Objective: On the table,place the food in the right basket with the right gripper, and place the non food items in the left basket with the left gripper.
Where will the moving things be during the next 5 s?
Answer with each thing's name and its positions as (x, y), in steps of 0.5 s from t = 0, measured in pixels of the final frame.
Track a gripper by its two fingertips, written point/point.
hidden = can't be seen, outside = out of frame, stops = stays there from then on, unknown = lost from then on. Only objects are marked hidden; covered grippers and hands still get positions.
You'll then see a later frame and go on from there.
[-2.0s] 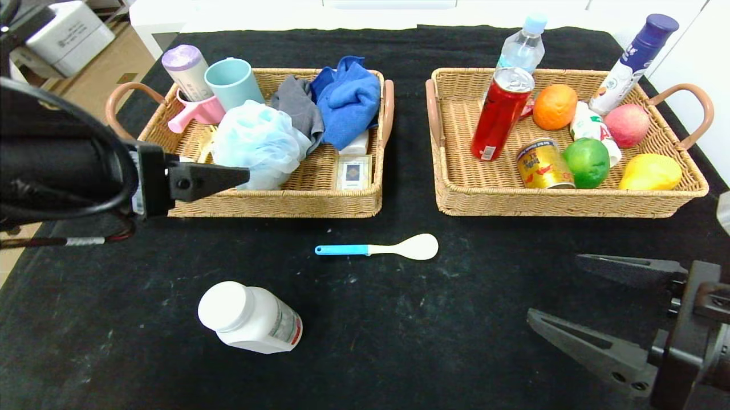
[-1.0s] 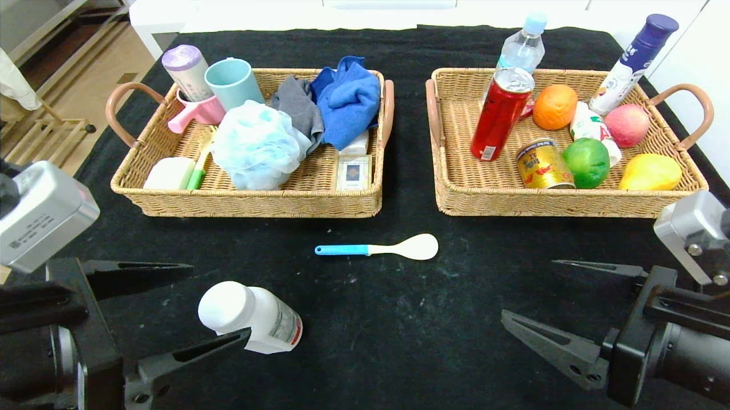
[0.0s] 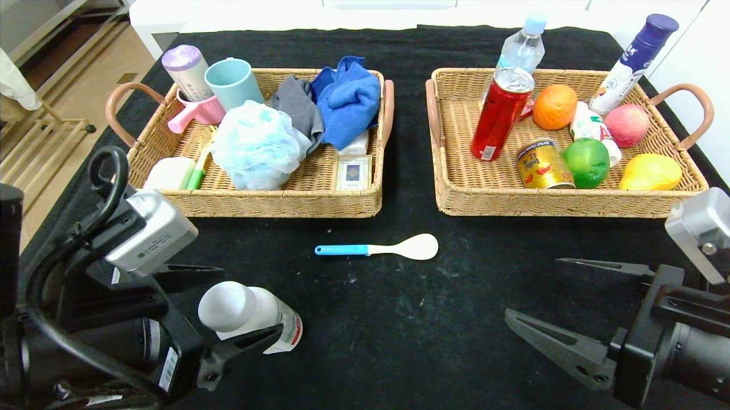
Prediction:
white plastic bottle: (252, 318) (252, 317) (254, 310) (256, 306) (268, 289) (279, 272) (311, 261) (399, 267) (488, 273) (508, 282) (525, 291)
left gripper: (225, 270)/(283, 327) (238, 272)/(296, 327) (248, 267)/(305, 316) (262, 278)/(302, 318) (277, 264)/(317, 302) (292, 250)/(332, 287) (327, 241)/(366, 277) (414, 246)/(451, 283) (502, 252)/(536, 289) (521, 260)/(554, 297) (517, 255)/(566, 311)
right gripper: (555, 261)/(505, 312) (557, 260)/(508, 311) (559, 258)/(508, 309) (564, 253)/(514, 303) (578, 240)/(526, 285) (591, 227)/(539, 266) (601, 218)/(547, 253) outside outside outside outside

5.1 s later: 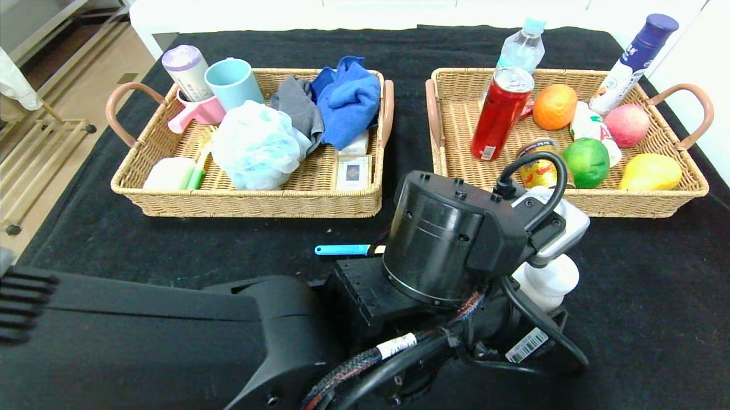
spoon with blue handle: (379, 248) (379, 248) (379, 248) (379, 248) (379, 248) (379, 248) (380, 250) (379, 248) (379, 244) (370, 203) (359, 150)
left gripper: (516, 254)/(568, 313) (495, 275)/(543, 335) (398, 261)/(440, 318) (380, 244)/(409, 297) (363, 228)/(377, 277) (363, 231)/(372, 269) (367, 244)/(371, 262) (367, 245)/(371, 258) (366, 243)/(372, 255) (359, 205)/(366, 214) (349, 153)/(359, 160)

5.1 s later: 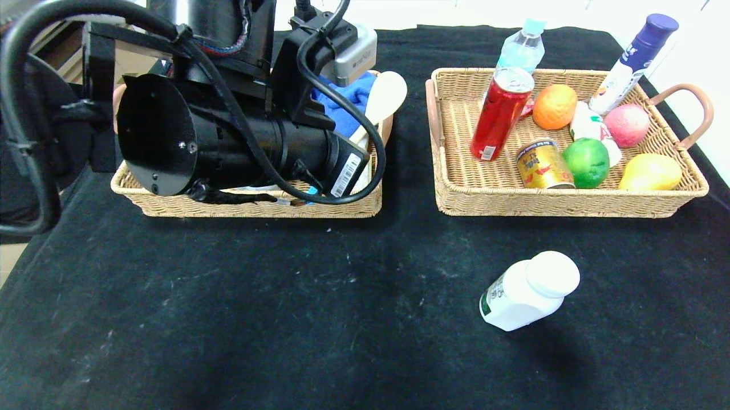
spoon with blue handle: (356, 136) (348, 110) (349, 108) (358, 121) (357, 138) (341, 154) (331, 164) stops
left gripper: (347, 139)/(357, 146) (339, 114)/(349, 121) (339, 112)/(350, 119) (345, 121)/(360, 129) (332, 118)/(371, 136) (322, 113)/(369, 141) (307, 125)/(364, 166) (285, 183)/(346, 238) (268, 228)/(327, 295) (262, 244)/(320, 315) (262, 248)/(319, 320)
right gripper: outside outside outside outside outside outside (729, 154)/(720, 200) (727, 168)/(690, 215) (701, 204)/(648, 255) (666, 233)/(614, 289) (631, 255)/(583, 316)

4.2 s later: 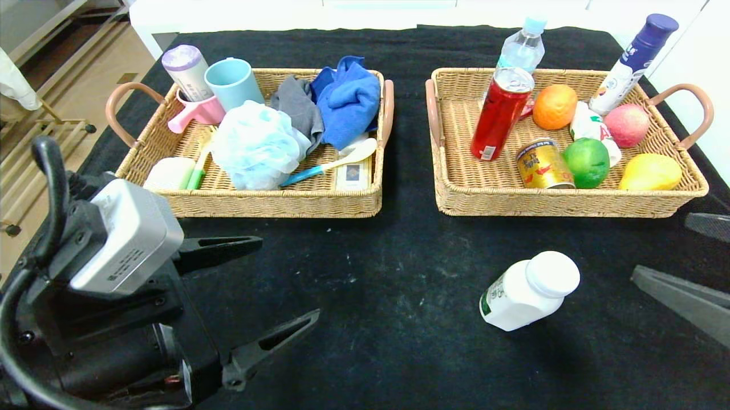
white plastic bottle: (528, 293) (528, 293) (528, 293) (528, 293) (528, 293) (528, 293) (528, 293) (529, 291) (530, 290) (544, 272) (588, 208)
left gripper: (262, 241)/(321, 312) (262, 246)/(320, 317) (262, 250)/(319, 321) (263, 255)/(319, 327) (265, 260)/(319, 333) stops
right gripper: (687, 220)/(633, 273) (652, 242)/(602, 300) (617, 264)/(571, 327) (584, 275)/(539, 338) (561, 267)/(510, 320) (550, 266)/(497, 316) (542, 262)/(489, 306) (533, 265)/(491, 300) (529, 270)/(496, 298) (540, 253)/(508, 280) (578, 194)/(548, 216)

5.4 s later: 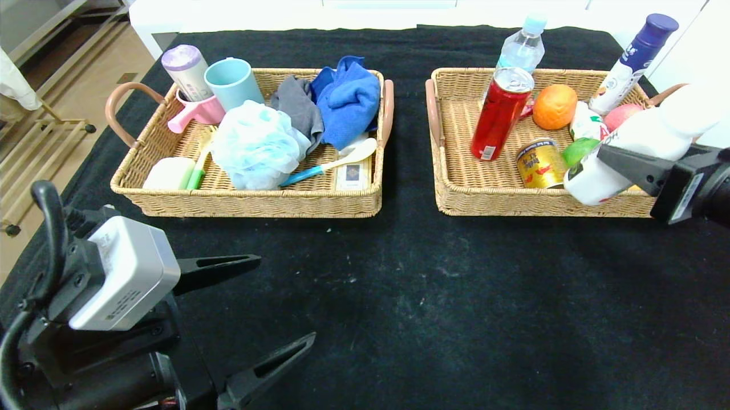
white plastic bottle: (639, 143) (622, 116) (606, 88) (591, 109) (577, 130) (563, 144) (554, 151) stops
gold drink can: (545, 167) (545, 167) (545, 167) (544, 167) (542, 167) (533, 167) stops
green lime: (585, 163) (585, 163) (585, 163) (593, 168) (600, 173) stops
left gripper: (261, 259)/(316, 335) (253, 253)/(310, 330) (244, 247)/(303, 326) (242, 245)/(301, 325) (239, 243)/(298, 325) (201, 228)/(268, 300) (117, 215)/(200, 276) outside outside outside outside
right gripper: (624, 132)/(599, 151) (609, 104)/(586, 121) (594, 75)/(573, 90) (601, 74)/(568, 91) (608, 72)/(564, 92) (637, 87)/(586, 112) (708, 121)/(652, 155) outside outside outside outside

